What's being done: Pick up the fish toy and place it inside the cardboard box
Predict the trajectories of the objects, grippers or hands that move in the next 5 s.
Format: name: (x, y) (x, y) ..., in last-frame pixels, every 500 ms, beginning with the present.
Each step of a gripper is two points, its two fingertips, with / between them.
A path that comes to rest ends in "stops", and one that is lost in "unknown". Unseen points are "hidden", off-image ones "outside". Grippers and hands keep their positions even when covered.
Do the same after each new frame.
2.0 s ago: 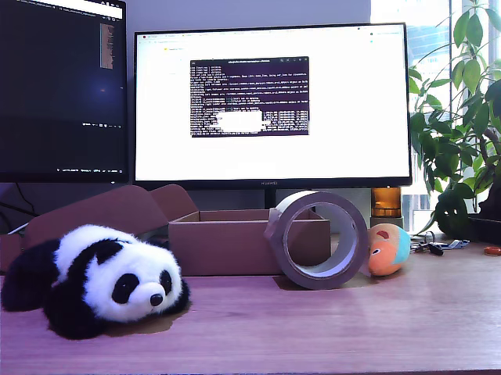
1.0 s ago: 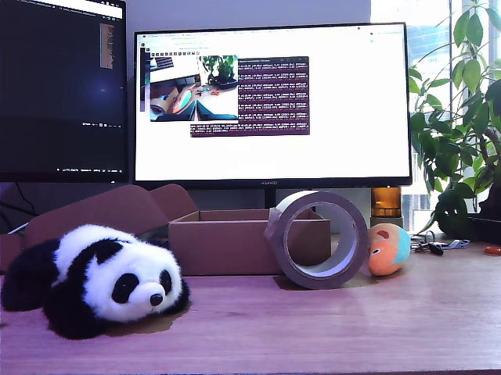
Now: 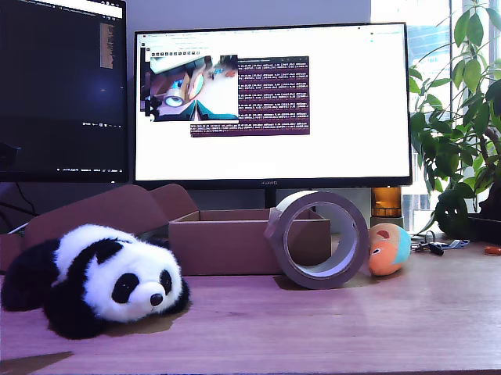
orange and teal plush fish: (387, 248) (387, 248) (387, 248) (387, 248) (387, 248) (387, 248) (387, 248) (387, 248) (387, 246) (387, 232) (379, 192)
black two-finger gripper: outside outside (419, 112)/(426, 118) (364, 138)/(404, 149) (369, 161)/(416, 170) (364, 201)/(412, 206) (365, 225)/(411, 229) (368, 243)/(410, 246) (374, 243)/(403, 246) (379, 228)/(398, 230) (372, 186)/(393, 188)

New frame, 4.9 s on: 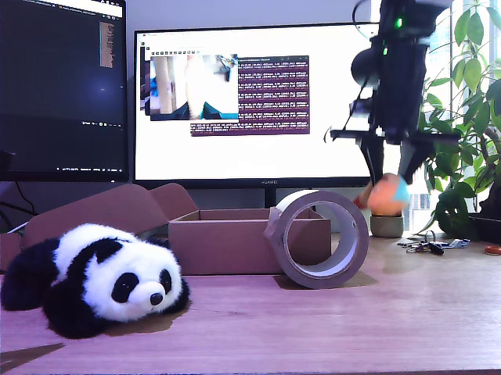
orange and teal plush fish: (385, 195) (354, 177) (263, 164) (248, 165) (235, 193) (234, 204) (241, 202) (248, 206) (255, 212) (265, 219) (258, 227)
roll of brown packing tape: (319, 240) (319, 240) (263, 242) (258, 243) stops
black two-finger gripper: (378, 191)/(399, 193) (348, 168)/(368, 170) (263, 159)/(282, 162) (251, 156)/(267, 162) (238, 185)/(256, 191) (234, 199)/(254, 203) (234, 202)/(258, 204) (246, 210)/(266, 208) (261, 219)/(275, 213) (263, 221)/(281, 213) (255, 220)/(276, 213)

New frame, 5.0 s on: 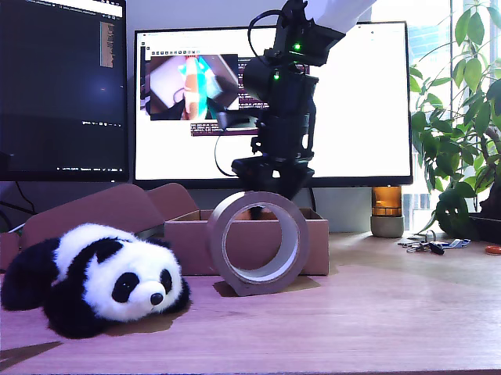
black two-finger gripper: (255, 220)/(276, 213) (250, 189)/(270, 186) (247, 169)/(260, 170) (244, 160)/(248, 161) (240, 126)/(244, 127) (243, 90)/(247, 92) (266, 118)/(270, 120) (300, 142)/(304, 143) (375, 147)/(379, 149) (420, 150)/(423, 152) outside

